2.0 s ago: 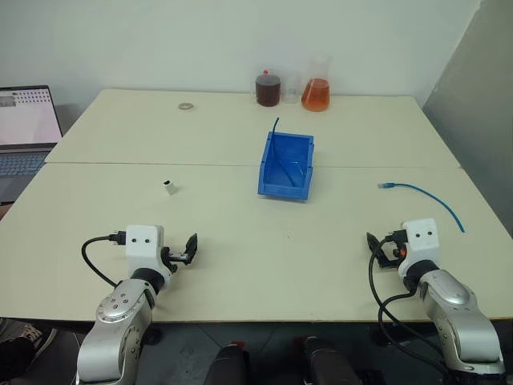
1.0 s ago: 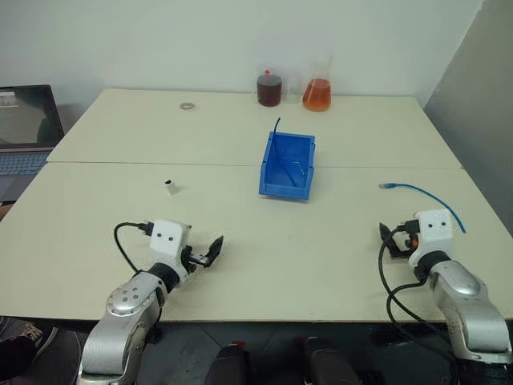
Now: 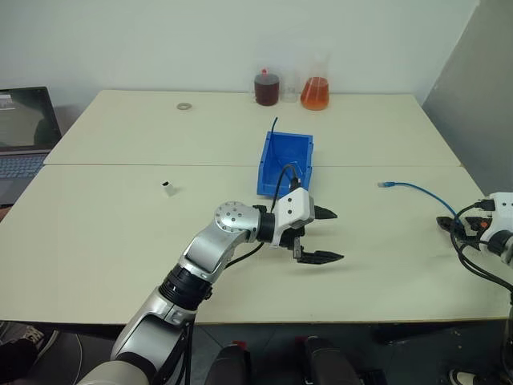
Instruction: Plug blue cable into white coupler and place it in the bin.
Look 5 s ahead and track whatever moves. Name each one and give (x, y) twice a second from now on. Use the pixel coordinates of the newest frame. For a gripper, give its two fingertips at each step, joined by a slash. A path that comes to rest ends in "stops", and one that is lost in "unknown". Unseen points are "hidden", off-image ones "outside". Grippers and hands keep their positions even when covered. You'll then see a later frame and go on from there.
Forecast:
blue ethernet cable: (426, 194) (425, 192) (392, 203) (310, 225) (273, 220) (264, 225) (266, 225) (266, 225) (266, 225) (267, 225) (269, 228)
left gripper: (337, 217)/(345, 257) (331, 213)/(338, 252) (288, 231)/(299, 267) (237, 254)/(258, 282) (203, 262)/(232, 281) (179, 270)/(213, 285) (196, 260)/(225, 280) (186, 237)/(210, 260) (210, 234)/(229, 255) (221, 239)/(234, 256) (227, 245)/(231, 249)
right gripper: (437, 217)/(466, 217) (449, 219)/(454, 218) (420, 235)/(424, 233) (349, 245)/(351, 243) (313, 227)/(315, 225) (303, 235)/(307, 231) (306, 242)/(316, 228) (317, 246)/(327, 222) (310, 239)/(323, 217) stops

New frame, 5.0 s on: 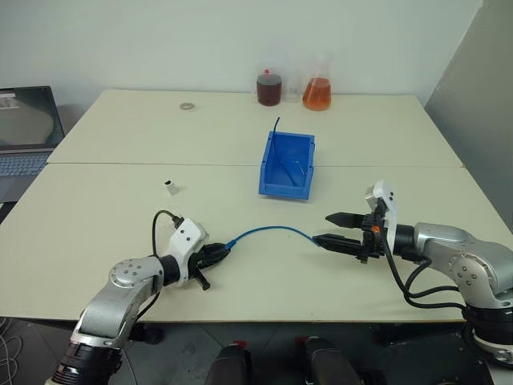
blue ethernet cable: (269, 228) (305, 173) (351, 154) (369, 161) (363, 160) (361, 160) (358, 161) (354, 155) (363, 152) stops
left gripper: (227, 245)/(231, 249) (249, 200)/(253, 205) (284, 188)/(287, 190) (293, 194)/(297, 197) (293, 192)/(297, 193) (285, 201)/(291, 205) (205, 215)/(233, 227) (164, 190)/(199, 187) (159, 187)/(193, 178) (163, 187)/(185, 180) (168, 186)/(179, 182)
right gripper: (311, 238)/(325, 218) (308, 217)/(312, 202) (296, 195)/(299, 189) (290, 185)/(293, 183) (291, 188)/(293, 185) (291, 187)/(293, 184) (293, 187)/(295, 184) (290, 181)/(293, 179) (298, 179)/(301, 176) stops

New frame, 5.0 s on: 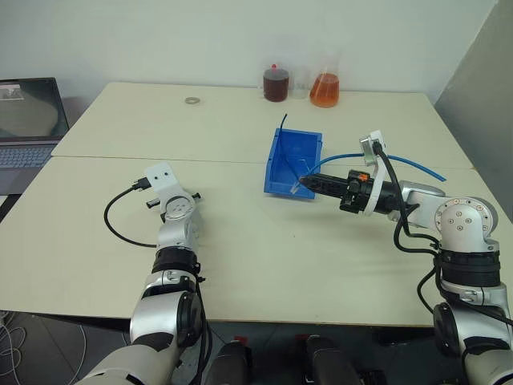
blue ethernet cable: (363, 155) (373, 153) (345, 192) (333, 199) (327, 203) (322, 205) (320, 205) (310, 202) (314, 185) (324, 158) (333, 130)
white coupler: hidden (238, 225) (277, 252) (277, 251) (276, 251) (275, 250) (274, 251) (272, 252) (276, 235) (282, 205) (288, 175)
left gripper: (168, 186)/(179, 182) (240, 221)/(246, 232) (279, 249)/(281, 261) (279, 249)/(282, 261) (278, 249)/(281, 261) (277, 248)/(280, 260) (277, 248)/(279, 261) (275, 249)/(277, 261) (266, 234)/(273, 248) (253, 209)/(268, 226) (240, 183)/(262, 205)
right gripper: (298, 180)/(301, 178) (305, 185)/(307, 183) (286, 237)/(289, 231) (279, 240)/(280, 233) (276, 242)/(278, 234) (272, 243)/(275, 235) (271, 244)/(273, 236) (268, 246)/(270, 238) (273, 228)/(275, 221) (281, 196)/(284, 190) (289, 164)/(292, 160)

